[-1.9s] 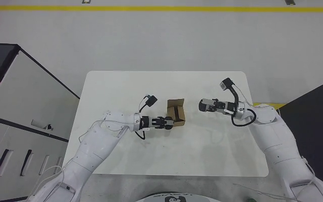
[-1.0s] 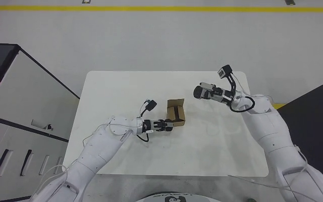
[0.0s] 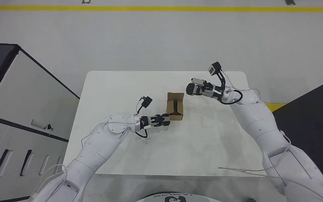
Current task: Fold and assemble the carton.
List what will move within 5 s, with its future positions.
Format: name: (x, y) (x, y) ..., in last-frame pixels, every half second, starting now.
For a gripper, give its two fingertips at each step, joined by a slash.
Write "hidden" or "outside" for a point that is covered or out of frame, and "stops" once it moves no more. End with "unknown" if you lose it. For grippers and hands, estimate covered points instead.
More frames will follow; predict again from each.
robot's left gripper: (171, 119)/(171, 119) (174, 119)/(174, 119) (173, 118)/(173, 117) (171, 116)/(171, 116) (167, 112)/(167, 112) (169, 116)/(169, 116) (165, 110)/(165, 110) (162, 109)/(162, 109) (162, 110)/(162, 110) (155, 114)/(162, 106) (152, 116)/(158, 105)
robot's right gripper: (192, 79)/(187, 90) (187, 76)/(184, 86) (183, 80)/(182, 90) (183, 84)/(183, 94) (183, 89)/(183, 99) (183, 84)/(182, 93) (181, 90)/(181, 100) (180, 92)/(181, 101) (179, 90)/(184, 94) (177, 90)/(185, 93) (175, 90)/(187, 92)

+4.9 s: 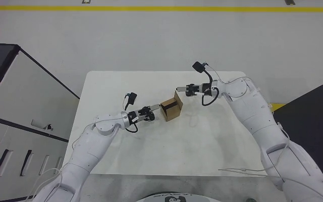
robot's left gripper: (153, 116)/(160, 106) (153, 117)/(158, 105) (157, 118)/(161, 107) (161, 112)/(161, 111) (163, 111)/(163, 111) stops
robot's right gripper: (176, 90)/(187, 92) (174, 90)/(186, 90) (175, 90)/(186, 90) (177, 90)/(189, 90) (176, 92)/(186, 92) (177, 90)/(184, 90) (176, 95)/(183, 93) (171, 96)/(180, 92) (173, 96)/(181, 94) (175, 99)/(185, 98) (177, 99)/(189, 100)

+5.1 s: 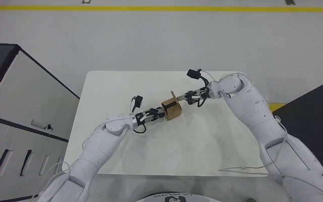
robot's right gripper: (177, 100)/(189, 101) (177, 98)/(190, 99) (179, 95)/(189, 95) (176, 96)/(185, 92) (174, 94)/(184, 90) (175, 94)/(182, 91) (175, 95)/(181, 92) (174, 96)/(179, 93) (173, 97)/(177, 95) (172, 98)/(175, 96) (171, 100)/(174, 97)

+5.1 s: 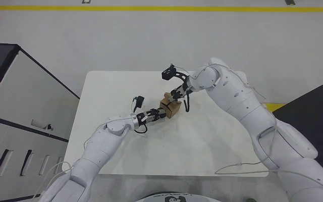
robot's right gripper: (171, 100)/(174, 97) (171, 100)/(173, 97) (170, 100)/(173, 97) (170, 100)/(172, 98) (170, 101)/(172, 99) (169, 103)/(172, 100) (169, 104)/(171, 102) (169, 103)/(170, 103) (169, 103)/(171, 100) stops

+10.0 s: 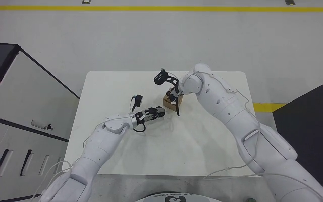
robot's left gripper: (164, 110)/(164, 110) (165, 110)/(165, 110) (164, 112)/(166, 108) (161, 116)/(166, 105) (161, 116)/(168, 105) (166, 109)/(174, 107) (162, 102)/(175, 110) (156, 94)/(177, 110) (159, 96)/(179, 114) (159, 97)/(180, 112) (158, 97)/(181, 110)
robot's right gripper: (169, 99)/(169, 98) (169, 100)/(169, 99) (167, 96)/(168, 95) (165, 96)/(180, 83) (173, 89)/(189, 80) (188, 85)/(203, 72) (202, 84)/(217, 75) (217, 88)/(234, 78) stops

